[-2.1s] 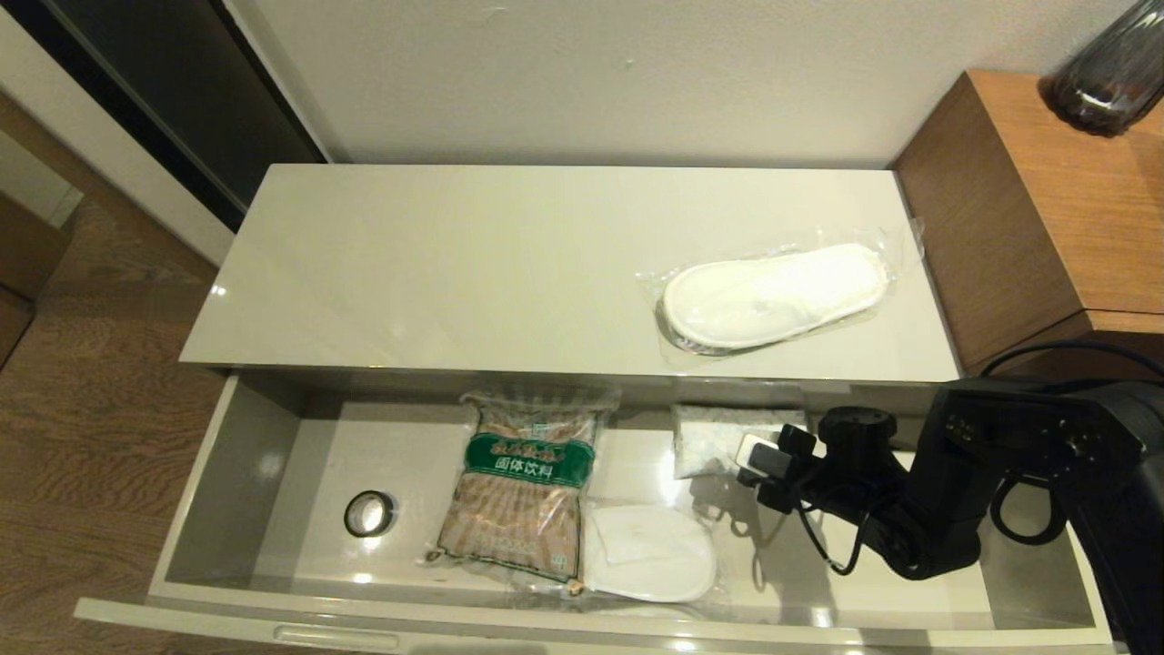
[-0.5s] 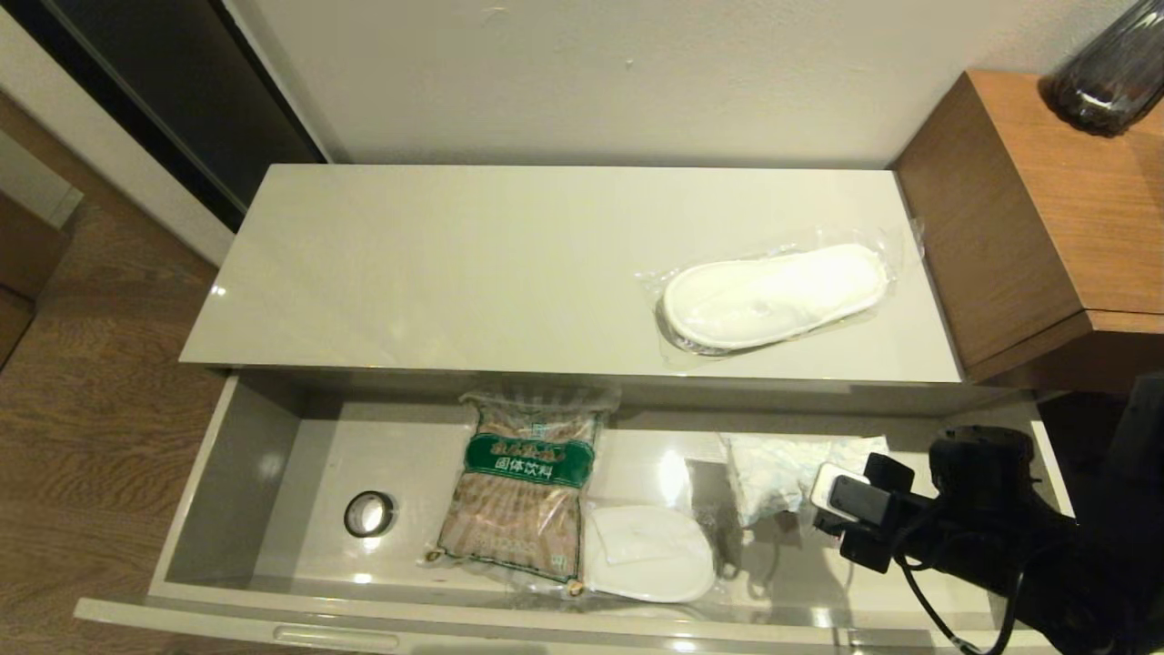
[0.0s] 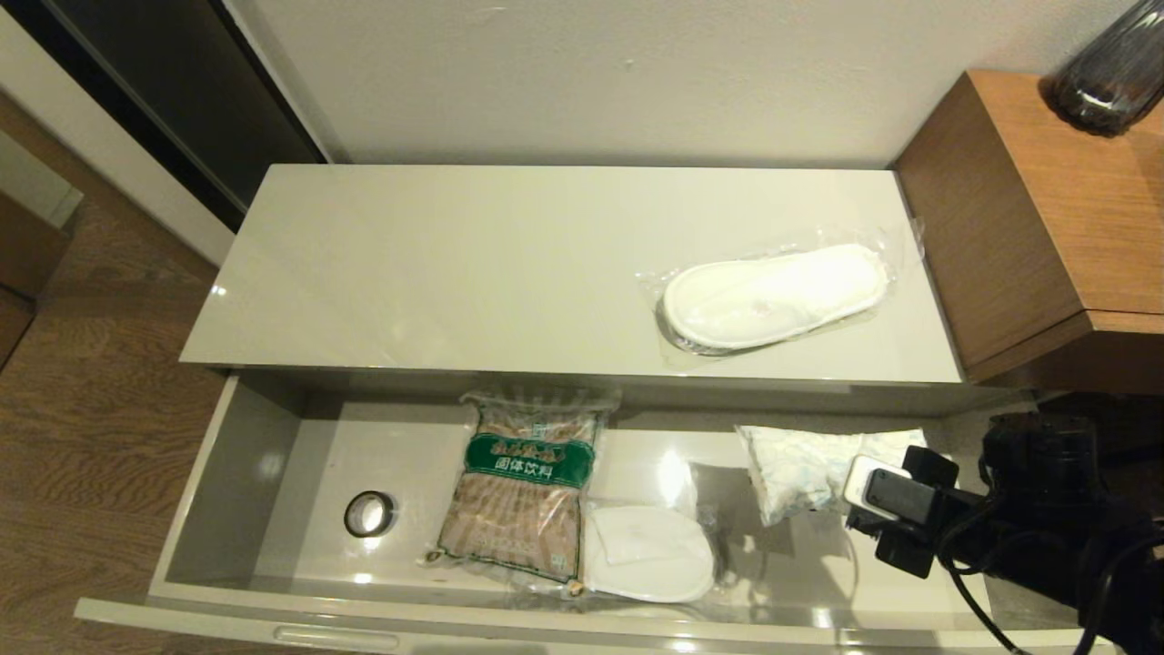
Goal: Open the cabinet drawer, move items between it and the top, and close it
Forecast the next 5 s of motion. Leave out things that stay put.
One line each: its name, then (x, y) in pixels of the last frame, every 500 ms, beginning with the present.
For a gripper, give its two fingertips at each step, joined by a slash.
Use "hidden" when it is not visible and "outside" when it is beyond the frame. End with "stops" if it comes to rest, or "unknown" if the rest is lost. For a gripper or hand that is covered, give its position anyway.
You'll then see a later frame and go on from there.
white tissue pack: (835, 473) (881, 374) (876, 248) (862, 195) (845, 191) (827, 188) stops
robot gripper: (840, 466)/(829, 513) (879, 357)/(874, 406) (871, 228)/(869, 277) (851, 177)/(850, 226) (826, 178)/(824, 228) (802, 178)/(798, 229) (873, 223)/(862, 285) (968, 280)/(948, 355) (1115, 491)/(1120, 575) (1108, 589)/(1116, 625) outside

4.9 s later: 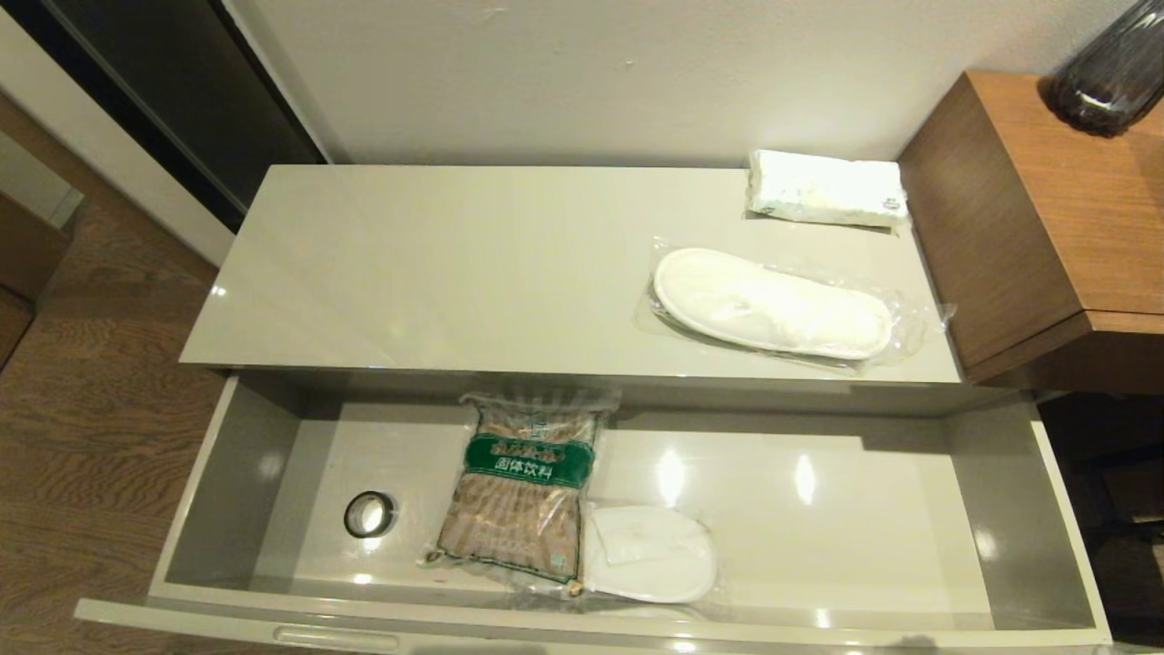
glossy cabinet drawer: (615, 513) (615, 513) (615, 513) (615, 504) (615, 456) (615, 398) stops
robot gripper: outside outside (964, 653)/(964, 653) (864, 609)/(857, 629) (828, 498)/(821, 521) (815, 369)/(808, 388) (845, 329)/(840, 365) (936, 327)/(933, 409) outside outside outside

